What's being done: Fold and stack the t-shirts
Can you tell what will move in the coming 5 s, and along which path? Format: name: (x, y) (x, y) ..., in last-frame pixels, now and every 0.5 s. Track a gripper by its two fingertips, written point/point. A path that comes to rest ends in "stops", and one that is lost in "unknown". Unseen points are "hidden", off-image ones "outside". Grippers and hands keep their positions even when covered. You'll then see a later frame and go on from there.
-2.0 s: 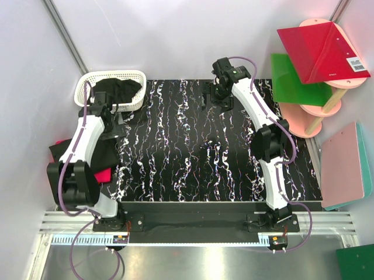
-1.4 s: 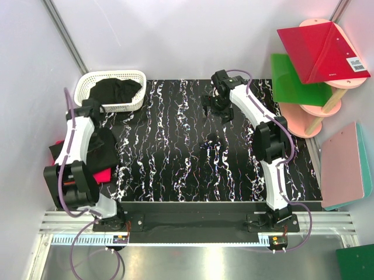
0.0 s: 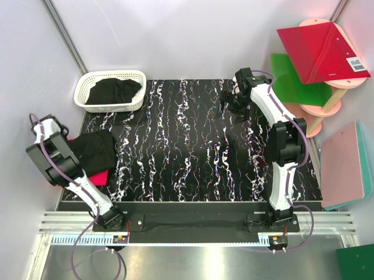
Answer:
left gripper: (72, 146)/(66, 150) (110, 123)/(93, 135) (120, 133)/(102, 141) (129, 143)/(112, 148) (139, 154)/(121, 154) (135, 156)/(119, 154) (131, 157)/(117, 152) (131, 157)/(118, 152) (133, 159)/(119, 154) (128, 159)/(115, 154) (133, 159)/(118, 155)
right gripper: (219, 114)/(235, 123) (216, 115)/(233, 123) (206, 118)/(223, 124) (195, 120)/(212, 126) (185, 122)/(202, 128) (204, 121)/(220, 129) (213, 119)/(227, 129) stops

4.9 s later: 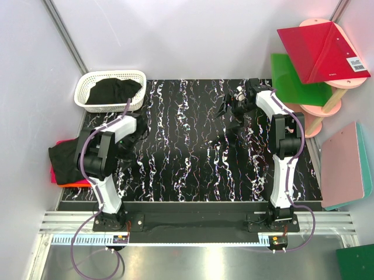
left gripper: (133, 160)/(119, 155) (130, 158)/(116, 153) (122, 155)/(111, 151) (120, 156)/(109, 151) (113, 156)/(102, 152) (107, 158)/(96, 155) (101, 160)/(91, 158) (107, 160)/(93, 158) (118, 155)/(99, 157) (117, 149)/(99, 153) (112, 146)/(94, 152)

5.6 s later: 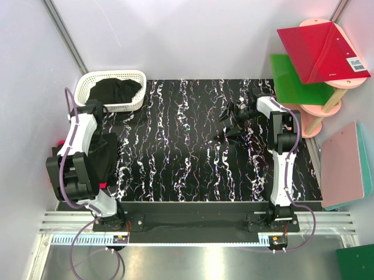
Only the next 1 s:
left gripper: (106, 143)/(89, 152) (92, 152)/(82, 155) (90, 145)/(78, 149)

